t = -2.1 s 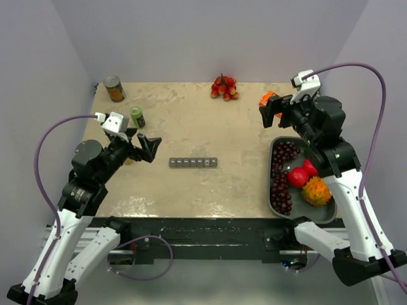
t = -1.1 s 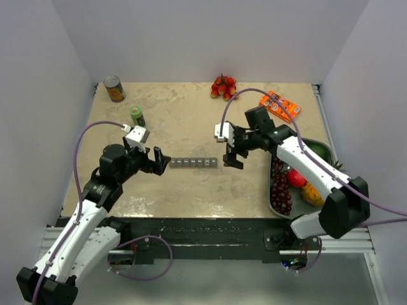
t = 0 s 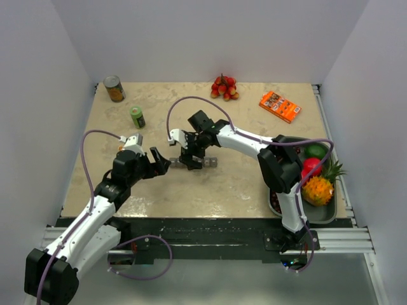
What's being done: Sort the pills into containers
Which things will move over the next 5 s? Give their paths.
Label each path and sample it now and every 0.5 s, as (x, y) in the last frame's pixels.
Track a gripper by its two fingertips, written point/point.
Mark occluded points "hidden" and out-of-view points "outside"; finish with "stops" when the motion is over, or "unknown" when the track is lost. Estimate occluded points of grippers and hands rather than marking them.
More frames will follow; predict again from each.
grey weekly pill organizer: (193, 163) (193, 163) (193, 164) (194, 166) (203, 166) (202, 169) (200, 171) (200, 173) (200, 175) (203, 177) (204, 175)
robot's left gripper: (152, 165)/(169, 162) (151, 166)/(168, 162) (151, 168)/(167, 164) (154, 171)/(170, 167) (168, 176)/(180, 174) (178, 175)/(184, 172) (180, 174)/(184, 172) (182, 175)/(185, 174) (182, 177)/(185, 176) (184, 178)/(186, 177) (185, 175)/(188, 174)
robot's right gripper: (189, 169)/(189, 151) (186, 170)/(187, 154) (185, 171)/(186, 159) (186, 169)/(186, 161) (196, 170)/(195, 162) (195, 175)/(194, 167) (194, 176)/(193, 168) (196, 178)/(194, 170) (198, 166)/(198, 156) (195, 159)/(197, 148) (199, 168)/(199, 168)

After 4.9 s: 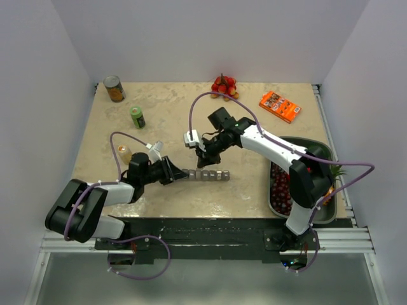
grey weekly pill organizer: (204, 175) (205, 175) (206, 174) (209, 165) (212, 148) stops
green pill bottle with black label: (137, 118) (137, 118) (137, 118) (137, 118) (137, 118) (137, 118) (137, 118) (142, 118) (163, 121) (209, 161) (215, 158)
green bottle cap: (135, 112) (135, 112) (135, 112) (135, 112) (135, 112) hidden hidden hidden hidden (202, 154) (206, 154)
robot's left gripper: (185, 175)/(188, 174) (186, 175)/(188, 174) (188, 173)/(190, 172) (191, 164)/(194, 163) (188, 152)/(197, 148) (161, 132)/(178, 131) (126, 115)/(144, 111) (130, 113)/(140, 112) (156, 114)/(167, 115) (203, 152)/(210, 155) (209, 150)/(215, 152)
robot's right gripper: (198, 167)/(198, 167) (201, 169)/(201, 169) (200, 165)/(200, 165) (211, 145)/(212, 138) (221, 146)/(223, 139) (222, 148)/(226, 135) (222, 148)/(226, 132) (222, 149)/(226, 133) (222, 159)/(223, 140) (219, 164)/(220, 143) (213, 165)/(214, 157)

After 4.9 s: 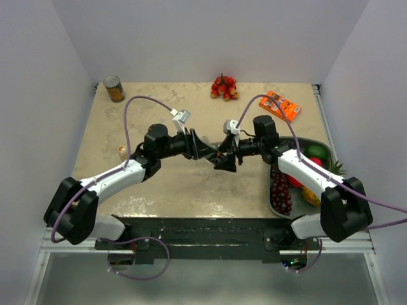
green pill bottle with black label: (215, 157) (214, 160) (214, 167) stops
green bottle cap: (207, 153) (205, 157) (206, 164) stops
robot's left gripper: (209, 148)/(215, 150) (200, 141)/(209, 148) (194, 149)/(196, 171) (206, 156)/(205, 178) (207, 161)/(207, 176) (209, 158)/(210, 173) (209, 159)/(209, 175) (209, 161)/(209, 173) (207, 155)/(209, 168) (206, 152)/(209, 171) (206, 158)/(207, 177)
robot's right gripper: (213, 167)/(214, 154) (213, 168)/(213, 158) (216, 176)/(214, 165) (216, 178)/(213, 167) (216, 178)/(213, 167) (216, 178)/(213, 167) (216, 178)/(213, 167) (216, 181)/(212, 162) (213, 176)/(210, 163) (213, 177)/(211, 166) (214, 178)/(211, 167)

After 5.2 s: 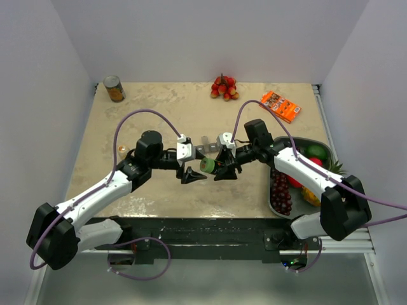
robot's left gripper: (206, 158)/(207, 176) (207, 160)/(208, 169) (204, 161)/(210, 163) (197, 161)/(208, 163) (194, 152)/(199, 178) (205, 150)/(206, 170) (204, 155)/(208, 165) (201, 161)/(212, 157) (191, 151)/(200, 169) (198, 147)/(201, 171) (208, 149)/(208, 166)

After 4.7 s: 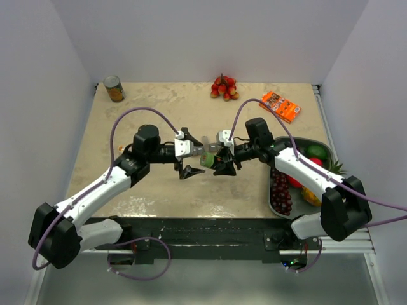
green pill bottle with black label: (214, 162) (214, 162) (214, 163) (214, 162) (214, 162) (214, 162) (214, 163) (214, 163) (214, 163) (215, 161) (220, 151)
green bottle cap: (206, 160) (207, 161) (207, 161) (206, 160) (206, 160) (206, 160) (206, 161) (207, 161) (206, 160) (189, 154) (167, 162)
robot's left gripper: (203, 145)/(205, 170) (208, 153)/(208, 165) (205, 159)/(211, 161) (202, 161)/(212, 159) (187, 152)/(196, 171) (200, 149)/(204, 173) (206, 152)/(207, 168) (205, 157)/(208, 165) (201, 164)/(207, 159) (188, 158)/(191, 151) (158, 167)/(166, 161)
robot's right gripper: (214, 173)/(213, 161) (214, 173)/(213, 162) (215, 174)/(214, 163) (214, 173)/(213, 162) (214, 173)/(213, 161) (214, 173)/(213, 162) (214, 173)/(213, 162) (214, 174)/(213, 162) (213, 173)/(212, 162) (214, 172)/(213, 161) (219, 162)/(220, 151)

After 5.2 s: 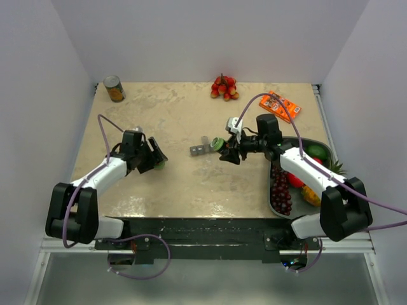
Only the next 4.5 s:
green pill bottle with black label: (222, 147) (238, 129) (267, 102) (243, 119) (221, 145) (221, 142) stops
robot's left gripper: (153, 166)/(166, 159) (155, 159)/(172, 154) (163, 151)/(177, 156) (164, 151)/(178, 157) (161, 156)/(175, 160) stops
robot's right gripper: (220, 158)/(222, 147) (233, 138)/(239, 130) (251, 116)/(251, 100) (228, 135)/(232, 123) (221, 154)/(223, 144) stops

